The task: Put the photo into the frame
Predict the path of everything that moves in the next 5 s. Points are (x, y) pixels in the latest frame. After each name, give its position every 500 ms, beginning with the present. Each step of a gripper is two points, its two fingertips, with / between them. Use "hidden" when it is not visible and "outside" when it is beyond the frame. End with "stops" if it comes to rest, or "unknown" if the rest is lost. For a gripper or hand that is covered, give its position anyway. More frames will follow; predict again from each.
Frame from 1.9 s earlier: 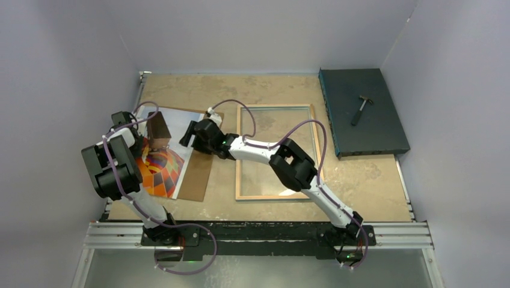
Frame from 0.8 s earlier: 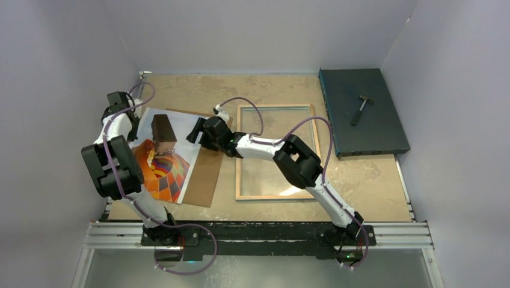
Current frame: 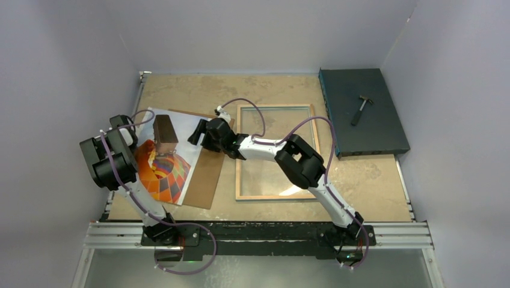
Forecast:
hot-air balloon photo: (163, 154) (167, 155) (169, 155) (169, 155) (169, 155) (172, 155) (173, 154) (171, 152) (173, 152) (176, 150) (178, 146)
robot's left gripper: (116, 165)/(117, 165) (122, 165)/(123, 165) (128, 172)/(129, 172) (115, 158)/(116, 158) (113, 177)/(114, 177) (123, 179)/(124, 179) (127, 180)/(128, 180) (130, 179)/(131, 179) (130, 179)/(131, 179) (137, 176)/(138, 177) (143, 177)/(144, 177)
robot's right gripper: (189, 141)/(205, 145) (192, 143)/(207, 147) (198, 151)/(214, 154) (197, 152)/(214, 155) (195, 155)/(212, 158) (195, 155)/(211, 158) (192, 156)/(208, 160) (184, 159)/(199, 164) (183, 163)/(195, 171) (187, 162)/(197, 172) (189, 156)/(198, 166)

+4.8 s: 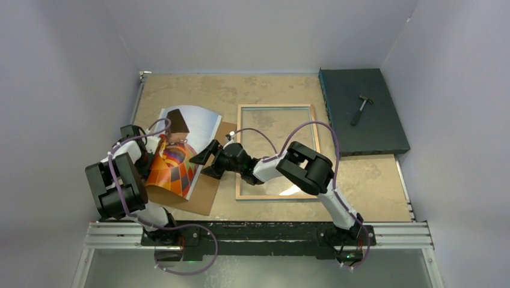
hot-air balloon photo: (178, 150) (178, 144) (178, 141) (176, 139) (175, 139) (176, 139) (181, 140) (186, 140) (189, 140) (198, 135) (226, 112)
brown backing board: (186, 161) (190, 160) (193, 160) (195, 159) stops
robot's left gripper: (141, 176)/(142, 177) (147, 177)/(148, 177) (148, 177)/(149, 177) (152, 178)/(153, 178) (154, 179)/(155, 179) (154, 179)/(155, 180) (155, 180)/(156, 180) (155, 180)/(156, 180) (155, 179)/(155, 179) (141, 147)/(153, 150) (171, 120)/(188, 137)
robot's right gripper: (190, 161)/(200, 171) (185, 152)/(194, 162) (186, 148)/(193, 158) (180, 142)/(187, 153) (175, 142)/(183, 153) (180, 144)/(186, 154) (182, 133)/(185, 142) (191, 139)/(198, 147) (200, 147)/(209, 151) (213, 150)/(213, 150) (219, 105)/(219, 105)

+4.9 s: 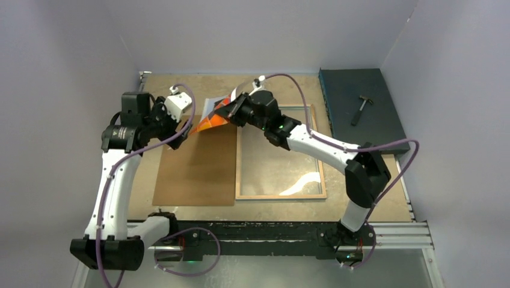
hot-air balloon photo: (223, 110) (237, 119) (237, 134) (223, 142) (226, 152) (231, 161) (250, 155) (267, 149) stops
robot's left gripper: (170, 121)/(187, 136) (164, 116)/(183, 134) (156, 119)/(178, 131) (151, 121)/(174, 131) (149, 120)/(172, 130) (149, 120)/(172, 129) (153, 120)/(175, 129) (155, 121)/(177, 131) (161, 124)/(182, 133) (152, 130)/(172, 134) (192, 139)/(207, 145)
robot's right gripper: (216, 111)/(216, 111) (230, 106)/(230, 106) (249, 158)/(249, 158) (245, 149)/(245, 149) (237, 180)/(237, 180) (247, 187)/(247, 187) (262, 187)/(263, 187) (243, 187)/(262, 174) (219, 142)/(241, 132) (220, 127)/(237, 117) (280, 91)/(298, 92)

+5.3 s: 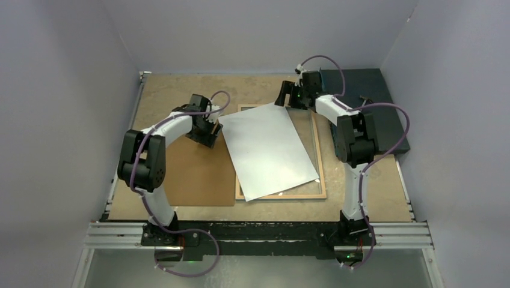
hot-air balloon photo: (267, 149) (268, 149) (269, 149) (268, 151) (268, 153) (270, 154) (275, 151) stops
robot's left gripper: (199, 141)/(213, 147) (207, 133)/(220, 139) (211, 131)/(223, 137) (211, 130)/(224, 137) (213, 130)/(225, 136) (216, 130)/(228, 137) stops
robot's right gripper: (276, 103)/(292, 105) (275, 105)/(289, 107) (277, 107)/(287, 109) (278, 115)/(286, 119) (288, 111)/(294, 114) (291, 115)/(291, 115) (302, 113)/(302, 113) (308, 111)/(308, 111) (304, 108)/(304, 108) (300, 114)/(301, 114) (299, 113)/(317, 118)

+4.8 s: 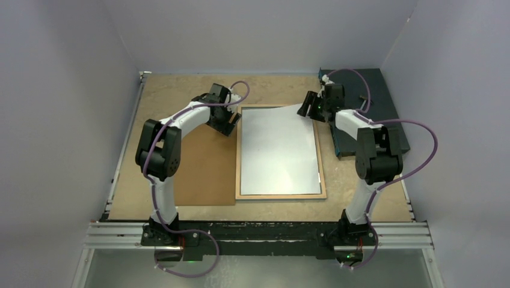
brown backing board: (198, 158) (198, 158) (198, 158) (199, 158) (200, 158) (200, 158) (199, 158) (194, 156) (196, 149) (200, 143) (216, 116)
robot's left gripper: (216, 127)/(230, 135) (216, 126)/(230, 134) (191, 119)/(207, 125) (141, 142)/(156, 146) (142, 144)/(158, 148) (140, 152)/(156, 156) (147, 152)/(161, 156) (147, 148)/(159, 152) (154, 148)/(165, 151) (153, 136)/(170, 141) (171, 116)/(185, 136)
robot's right gripper: (298, 112)/(309, 116) (307, 106)/(323, 111) (258, 128)/(277, 129) (212, 158)/(232, 154) (218, 159)/(238, 155) (217, 160)/(238, 157) (216, 154)/(236, 156) (215, 150)/(228, 157) (204, 140)/(210, 145) (215, 145)/(215, 145) (242, 107)/(242, 107)

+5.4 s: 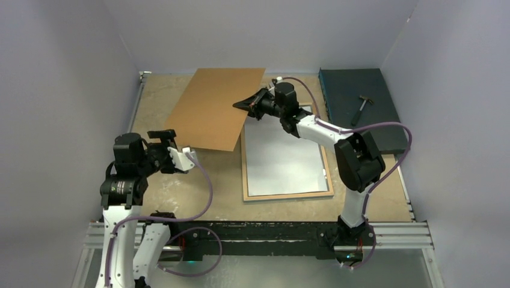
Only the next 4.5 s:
brown backing board: (215, 107) (205, 106) (201, 115) (199, 125) (200, 120) (202, 122) (200, 124) (194, 124) (191, 121) (205, 106)
robot's left gripper: (172, 130)/(180, 153) (176, 130)/(181, 147) (178, 130)/(178, 132) (179, 134)/(179, 135) (176, 128)/(177, 129) (179, 134)/(179, 135) (178, 133)/(178, 134) (178, 131)/(178, 132) (166, 100)/(177, 118) (133, 61)/(161, 81)
robot's right gripper: (235, 104)/(235, 104) (229, 103)/(229, 103) (225, 111)/(225, 113) (226, 123)/(234, 131) (251, 118)/(267, 107) (251, 130)/(259, 105) (241, 130)/(245, 112) (237, 120)/(239, 114) (234, 126)/(234, 126) (232, 103)/(232, 103)

